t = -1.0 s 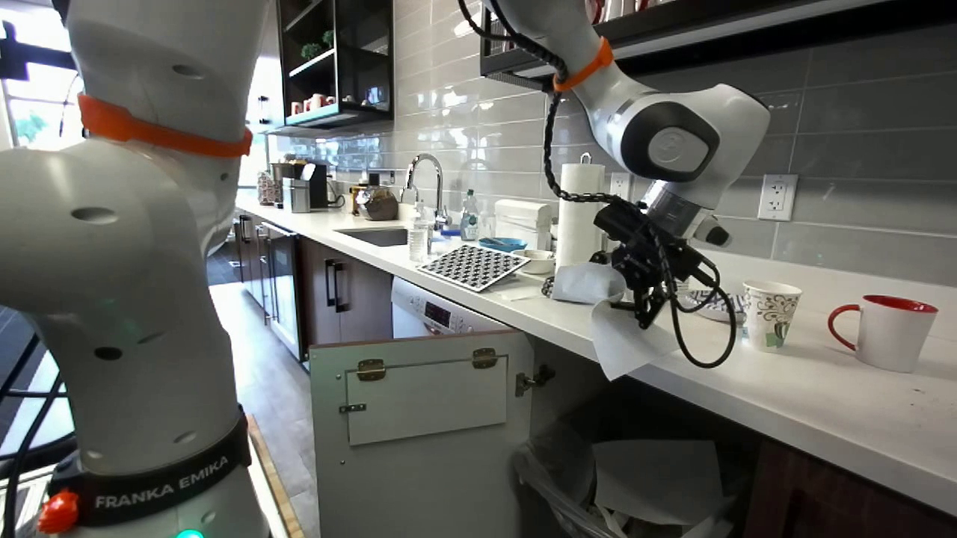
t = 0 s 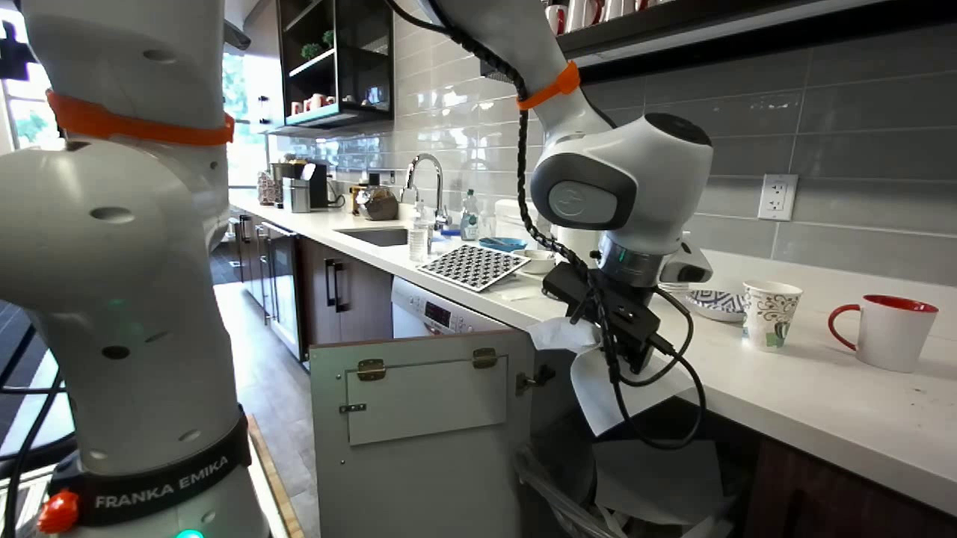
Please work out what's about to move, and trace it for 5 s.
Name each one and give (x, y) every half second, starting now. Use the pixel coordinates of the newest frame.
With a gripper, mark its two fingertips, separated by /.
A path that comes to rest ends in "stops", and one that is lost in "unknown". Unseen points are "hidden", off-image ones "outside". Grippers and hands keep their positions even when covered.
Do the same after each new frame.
white paper towel: (601, 371) (591, 380) (550, 415) (552, 440) (557, 445) (563, 443) (570, 441) (582, 438) (594, 434) (601, 431) (607, 427)
gripper: (596, 359)/(596, 359) (585, 370)/(585, 370) (538, 406)/(538, 406) (539, 427)/(539, 427) (551, 438)/(551, 438) (563, 437)/(563, 437) (577, 432)/(577, 432) (591, 440)/(591, 440) (606, 439)/(606, 439) (613, 437)/(613, 437) (617, 434)/(617, 434)

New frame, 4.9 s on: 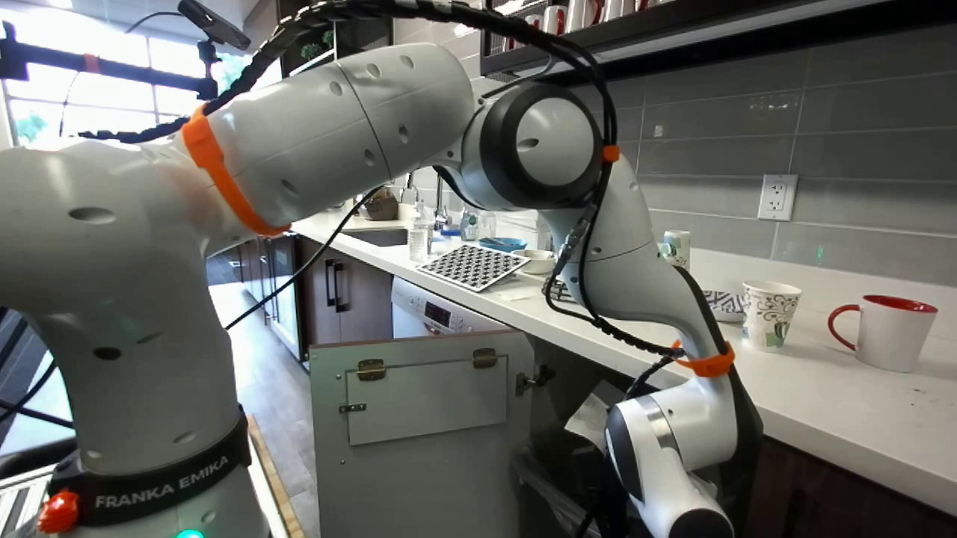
gripper: (616, 434)/(616, 434) (621, 433)/(621, 433) (623, 437)/(621, 431) (627, 451)/(618, 420) (621, 455)/(613, 411) (595, 465)/(592, 419) (568, 477)/(560, 426) (558, 473)/(536, 420) (576, 432)/(544, 387) (594, 396)/(554, 363) (624, 371)/(578, 348)

